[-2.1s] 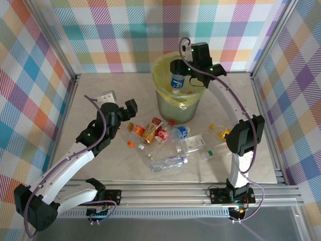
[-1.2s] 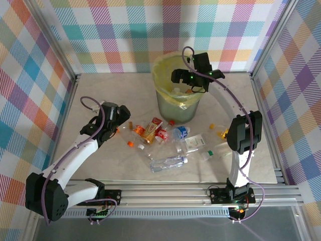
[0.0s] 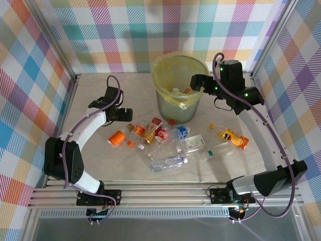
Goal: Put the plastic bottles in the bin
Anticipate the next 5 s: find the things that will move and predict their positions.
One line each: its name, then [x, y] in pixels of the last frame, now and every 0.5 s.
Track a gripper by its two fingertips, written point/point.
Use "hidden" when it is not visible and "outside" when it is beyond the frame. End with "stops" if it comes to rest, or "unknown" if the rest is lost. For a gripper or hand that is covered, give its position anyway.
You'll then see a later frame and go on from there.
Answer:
orange-label bottle with gold cap: [120, 136] [123, 138] [123, 138] [120, 137] [117, 135] [112, 114] [119, 79] [149, 58] [178, 59] [179, 73] [179, 87]
robot's left gripper: [110, 115]/[127, 116] [110, 129]/[127, 131] [112, 137]/[126, 137] [110, 140]/[123, 139] [112, 138]/[121, 137] [107, 118]/[117, 116] [110, 80]/[121, 77] [154, 56]/[164, 58] [177, 64]/[186, 66] [179, 72]/[187, 75] [178, 73]/[189, 77]
robot's right gripper: [195, 80]/[213, 84] [202, 87]/[221, 91] [202, 90]/[221, 95] [202, 90]/[221, 95] [203, 96]/[223, 99] [215, 101]/[236, 105] [220, 106]/[239, 114] [223, 113]/[239, 124] [226, 118]/[241, 131] [228, 124]/[242, 138] [224, 126]/[238, 140]

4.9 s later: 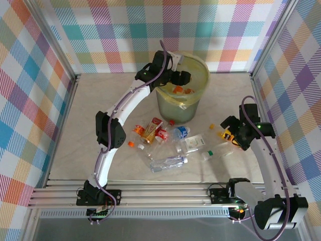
clear bottle with green label: [219, 151] [219, 151] [219, 151] [219, 151] [219, 151] [220, 151] [221, 150] [220, 132] [212, 94] [196, 86] [179, 78]
robot's left gripper: [178, 74]/[189, 77] [177, 69]/[192, 73] [170, 60]/[187, 64] [141, 69]/[160, 73] [119, 87]/[140, 86] [107, 98]/[126, 92] [102, 105]/[118, 95] [103, 107]/[118, 96] [108, 109]/[121, 99] stops
robot's right gripper: [226, 126]/[240, 141] [221, 128]/[235, 141] [220, 135]/[233, 149] [218, 141]/[231, 155] [217, 142]/[229, 156] [216, 144]/[227, 156] [220, 147]/[227, 154] [222, 131]/[229, 138] [211, 84]/[220, 89] [194, 51]/[203, 55] [172, 61]/[181, 63]

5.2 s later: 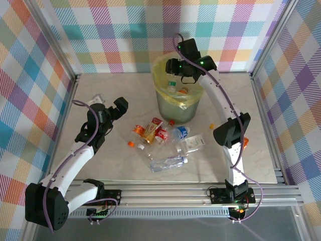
clear bottle with green label: [173, 75] [173, 80] [174, 87] [175, 93] stops
orange juice bottle with yellow cap: [231, 137] [231, 137] [231, 137] [231, 137] [231, 137] [231, 137] [231, 137] [230, 137] [226, 139] [222, 143] [217, 145]
robot's right gripper: [170, 68]/[179, 69] [169, 73]/[179, 75] [166, 74]/[180, 76] [167, 68]/[185, 70] [204, 81]/[225, 86] [226, 113]/[243, 123] [227, 118]/[241, 130] [229, 121]/[241, 133] [224, 127]/[235, 140] [218, 130]/[229, 143] [212, 132]/[225, 144]

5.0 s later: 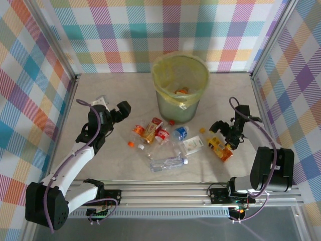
orange juice bottle with yellow cap: [217, 145] [217, 145] [218, 145] [221, 144] [222, 138] [223, 116] [224, 94] [215, 72] [199, 59] [192, 61] [188, 68]
robot's right gripper: [212, 132]/[225, 144] [210, 137]/[226, 146] [210, 140]/[227, 147] [215, 140]/[231, 146] [216, 138]/[226, 143] [221, 129]/[228, 133] [223, 94]/[232, 96] [208, 64]/[218, 65] [191, 53]/[200, 53] [186, 54]/[194, 53] [179, 64]/[188, 63]

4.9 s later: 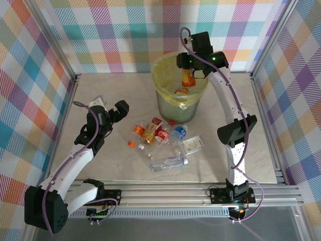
orange juice bottle with yellow cap: [188, 65] [187, 80] [186, 85] stops
small clear bottle with orange cap: [137, 133] [137, 133] [137, 133] [137, 133] [137, 133] [137, 133] [136, 132] [133, 132] [130, 123] [135, 91] [153, 69]
robot's left gripper: [111, 111]/[124, 103] [110, 111]/[124, 104] [111, 112]/[125, 105] [118, 120]/[133, 115] [126, 130]/[140, 127] [128, 133]/[141, 130] [127, 133]/[141, 129] [126, 133]/[138, 129] [126, 126]/[136, 123] [129, 87]/[140, 85] [153, 63]/[160, 63]
robot's right gripper: [180, 61]/[188, 60] [179, 77]/[192, 74] [180, 63]/[199, 61] [198, 80]/[219, 83] [213, 107]/[233, 114] [217, 109]/[236, 117] [216, 109]/[235, 117] [213, 109]/[233, 116] [213, 108]/[232, 116] [212, 108]/[231, 116] [211, 108]/[230, 116]

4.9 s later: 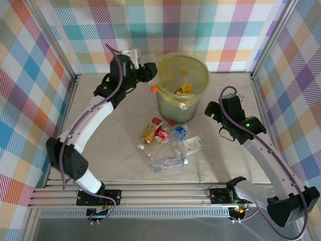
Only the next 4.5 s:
small clear bottle with orange cap: [150, 72] [161, 60] [171, 64] [175, 77] [175, 82] stops
square clear bottle with white label: [191, 146] [191, 146] [191, 146] [191, 146] [191, 146] [191, 146] [191, 146] [191, 146] [194, 144] [202, 139]
robot's left gripper: [146, 67]/[155, 66] [159, 53]/[165, 53] [169, 57]/[175, 57] [170, 63]/[181, 65] [167, 62]/[182, 64] [149, 63]/[168, 68] [129, 91]/[148, 93] [126, 98]/[145, 99] stops
robot's right gripper: [212, 108]/[230, 116] [211, 108]/[229, 117] [210, 110]/[228, 119] [211, 123]/[228, 133] [206, 132]/[222, 144] [196, 139]/[211, 150] [185, 140]/[200, 151] [186, 140]/[200, 152] [192, 138]/[203, 149] [203, 133]/[215, 146]

